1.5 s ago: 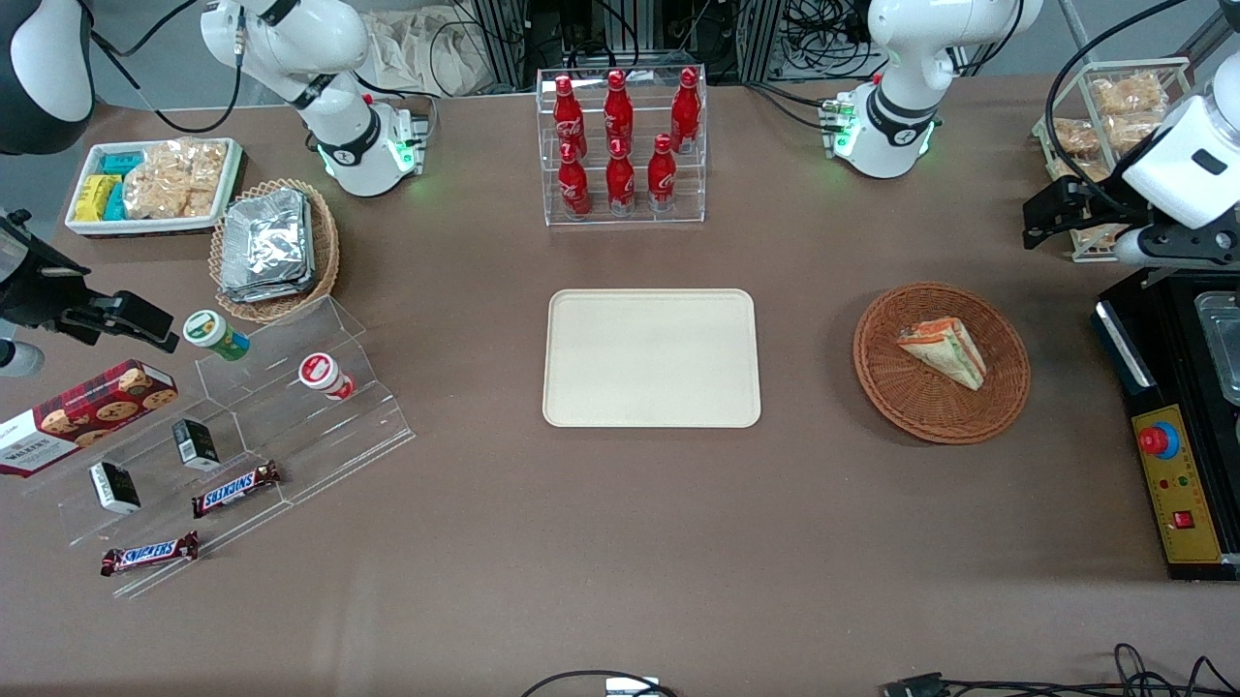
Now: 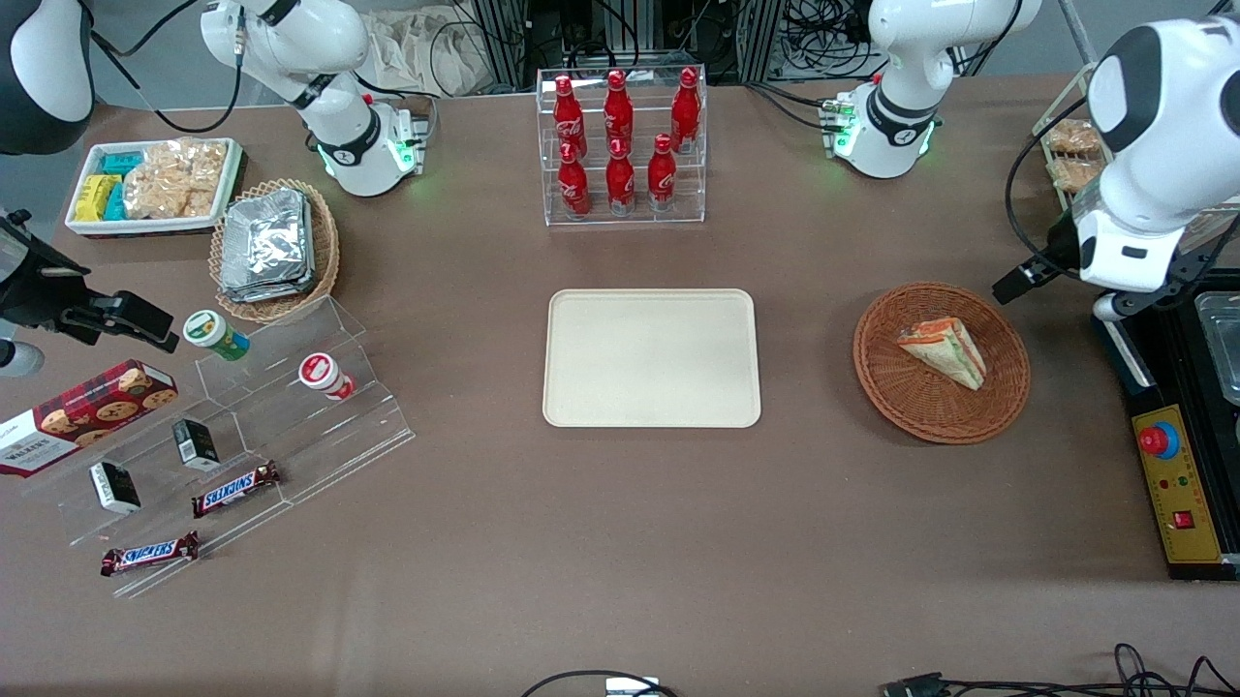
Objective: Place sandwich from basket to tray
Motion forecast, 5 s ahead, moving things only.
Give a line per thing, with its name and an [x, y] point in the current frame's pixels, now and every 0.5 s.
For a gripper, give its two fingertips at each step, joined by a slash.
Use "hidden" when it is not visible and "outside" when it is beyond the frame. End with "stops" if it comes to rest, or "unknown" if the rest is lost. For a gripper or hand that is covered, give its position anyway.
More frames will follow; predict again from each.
triangular sandwich: [945, 352] [945, 352] [945, 352] [945, 352] [945, 352] [945, 352] [949, 346] [958, 338] [911, 336] [854, 336] [802, 337]
gripper: [1001, 298]/[1054, 266] [979, 316]/[1022, 281] [953, 332]/[990, 297] [938, 347]/[971, 314] [929, 354]/[959, 322] [937, 349]/[950, 335] [941, 336]/[952, 328] [957, 316]/[967, 315] [951, 321]/[960, 323] [876, 318]/[885, 319] [782, 303]/[792, 304]

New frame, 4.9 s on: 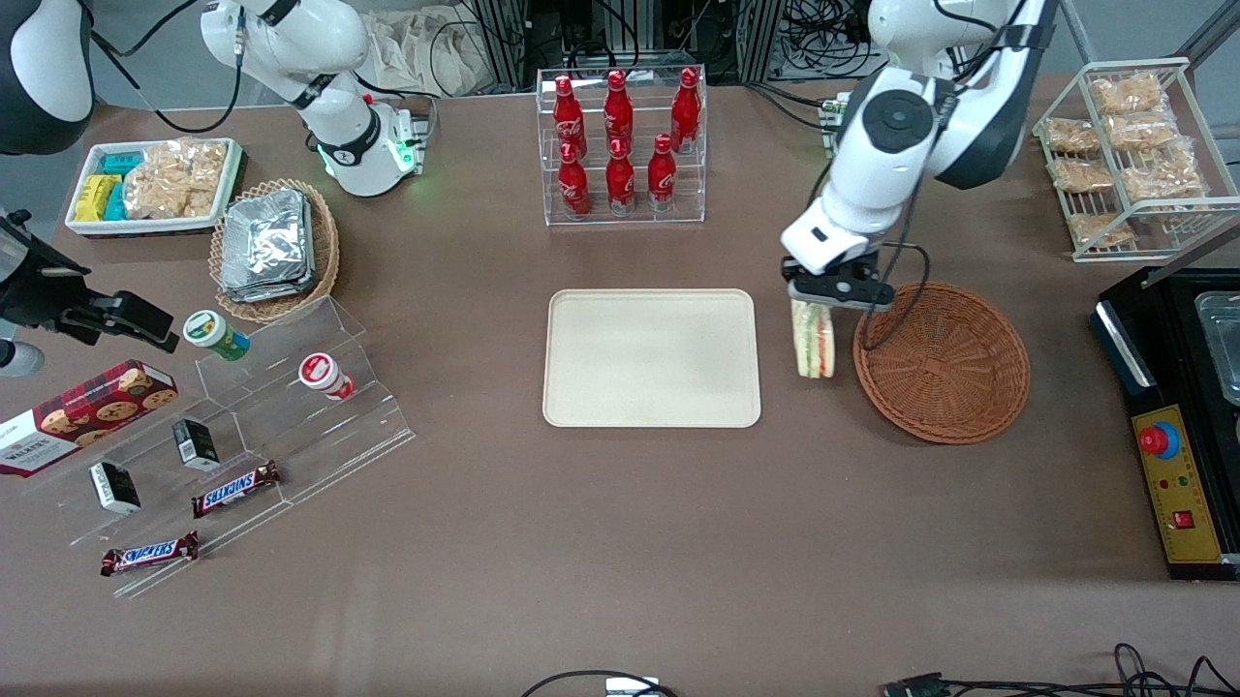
triangular sandwich: [814, 335] [773, 340] [732, 346] [712, 350] [702, 352] stops
gripper: [811, 307]/[820, 308] [739, 299]/[748, 301] [725, 311]/[733, 312] [709, 325]/[717, 327] [698, 335]/[706, 336] [687, 334]/[715, 338] [683, 358]/[736, 356] [708, 389]/[767, 375] [756, 413]/[816, 392] [790, 416]/[851, 393] [892, 396]/[960, 380]

